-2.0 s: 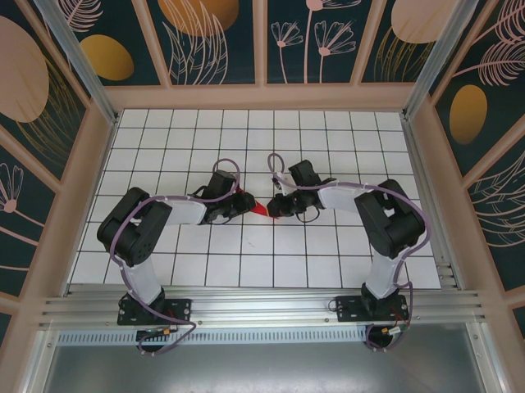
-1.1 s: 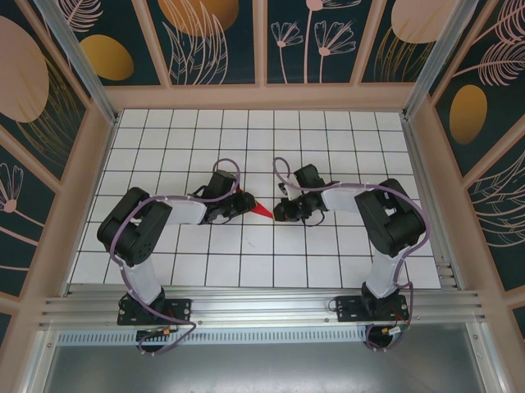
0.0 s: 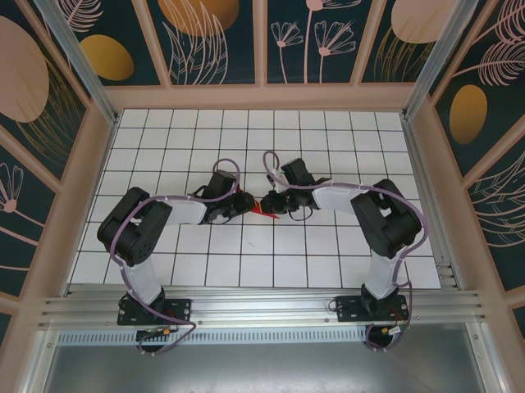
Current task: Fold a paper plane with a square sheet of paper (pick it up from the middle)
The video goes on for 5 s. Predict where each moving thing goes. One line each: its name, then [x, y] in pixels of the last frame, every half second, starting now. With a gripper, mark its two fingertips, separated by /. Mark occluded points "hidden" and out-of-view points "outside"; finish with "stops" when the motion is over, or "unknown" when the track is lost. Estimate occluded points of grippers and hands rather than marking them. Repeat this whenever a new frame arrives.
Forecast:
robot's left gripper: [247, 206]/[253, 204] [247, 206]/[252, 204] [247, 205]/[253, 203] [234, 198]/[240, 195] [226, 196]/[233, 193] [241, 194]/[248, 192] [251, 203]/[257, 200] [250, 202]/[255, 201] [250, 202]/[256, 200] [257, 202]/[263, 199] [257, 203]/[262, 201]

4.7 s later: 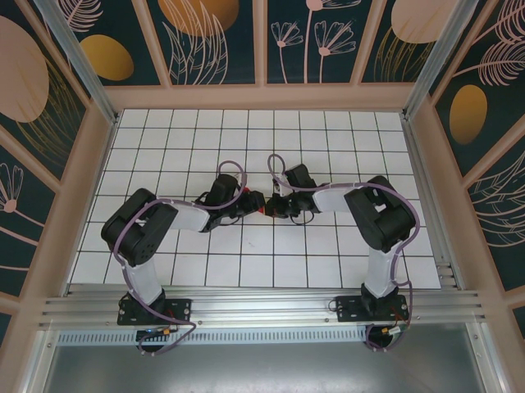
robot's left gripper: [259, 203]/[265, 201] [255, 203]/[260, 200] [246, 199]/[252, 196] [237, 194]/[243, 191] [223, 190]/[230, 185] [206, 189]/[214, 183] [199, 184]/[212, 177] [233, 190]/[249, 183] [231, 188]/[245, 184] [228, 197]/[240, 193] [234, 199]/[238, 197]
robot's right gripper: [265, 213]/[266, 213] [265, 213]/[265, 213] [264, 212]/[264, 212] [264, 212]/[265, 212] [265, 213]/[265, 213] [264, 212]/[264, 212] [262, 190]/[274, 190] [278, 190]/[293, 191] [282, 191]/[297, 193] stops

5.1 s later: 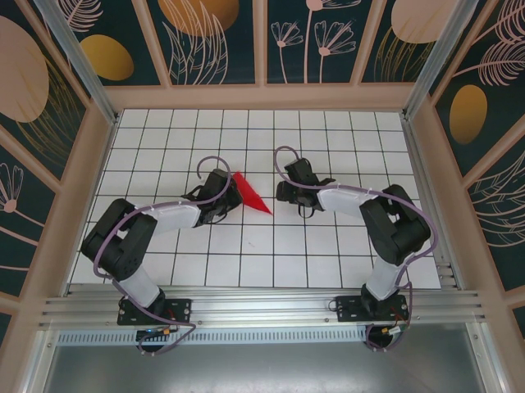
red folded paper: [245, 192] [266, 178] [281, 196] [279, 197] [278, 198] [277, 198] [277, 198] [272, 199] [271, 177] [271, 156] [270, 158]
robot's left gripper: [236, 197]/[237, 196] [256, 178]/[256, 178] [270, 192]/[270, 192] [268, 193]/[268, 193] [267, 193]/[267, 193] [267, 194]/[267, 194] [266, 194]/[267, 194] [235, 190]/[243, 186] [221, 190]/[235, 181] [189, 184]/[212, 172] [187, 193]/[210, 181]
robot's right gripper: [282, 192]/[297, 194] [297, 172]/[315, 177] [286, 187]/[301, 189] [280, 203]/[291, 203] [280, 206]/[291, 207] [280, 207]/[287, 208] [279, 208]/[285, 208] [277, 209]/[282, 208] [279, 208]/[281, 208] [278, 173]/[278, 173] [273, 172]/[274, 172]

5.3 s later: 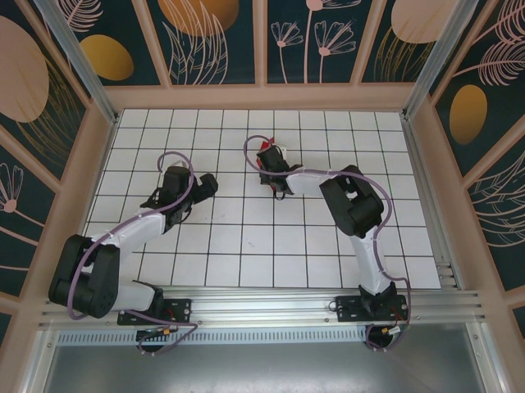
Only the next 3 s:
robot's left gripper: [187, 193]/[210, 182] [186, 192]/[210, 181] [156, 169]/[184, 157] [126, 191]/[154, 178] [136, 182]/[166, 175] [136, 183]/[165, 176] [140, 180]/[169, 175]
robot's right gripper: [271, 172]/[273, 172] [265, 165]/[278, 166] [309, 136]/[338, 143] [377, 175]/[403, 190] [361, 174]/[389, 182] [356, 175]/[384, 181] [356, 174]/[383, 180]

